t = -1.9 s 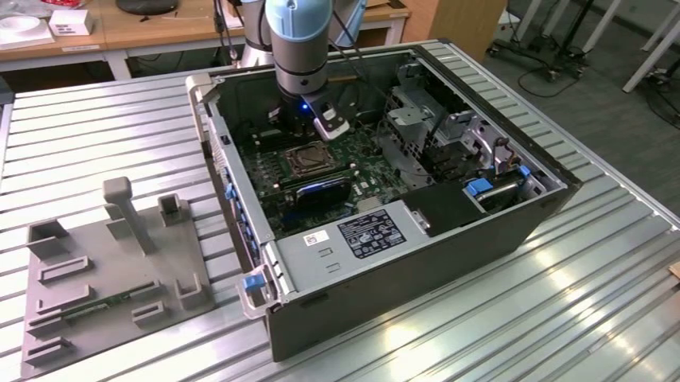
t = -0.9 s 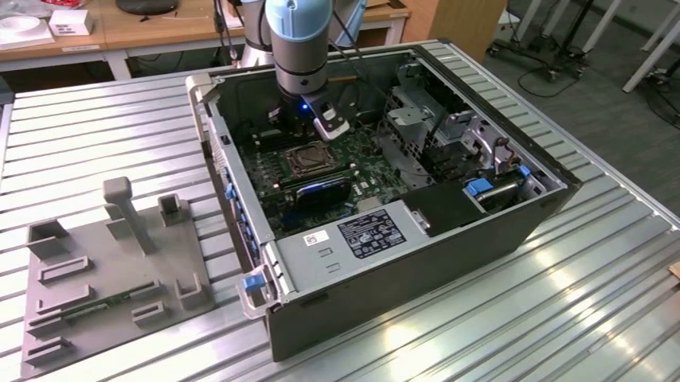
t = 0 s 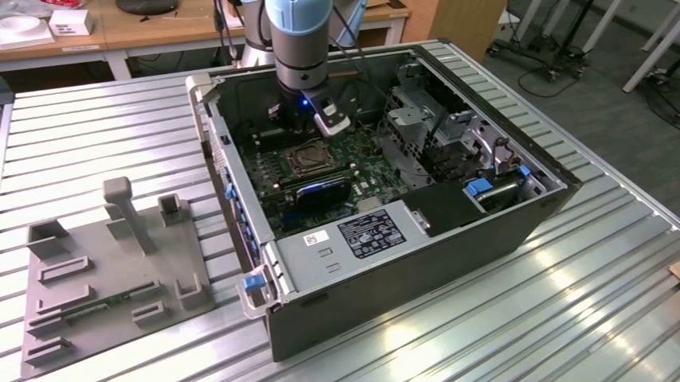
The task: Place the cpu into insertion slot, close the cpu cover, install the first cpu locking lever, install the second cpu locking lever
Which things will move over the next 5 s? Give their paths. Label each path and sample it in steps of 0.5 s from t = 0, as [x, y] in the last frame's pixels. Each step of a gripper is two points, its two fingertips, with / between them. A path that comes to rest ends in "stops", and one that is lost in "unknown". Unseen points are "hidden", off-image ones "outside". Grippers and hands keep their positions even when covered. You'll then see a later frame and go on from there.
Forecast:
gripper: [306, 139]/[306, 140] [306, 137]/[306, 137] [306, 135]/[305, 135] [304, 135]/[304, 135] [300, 136]/[300, 136] [299, 135]/[299, 135] [298, 133]/[297, 133] stops

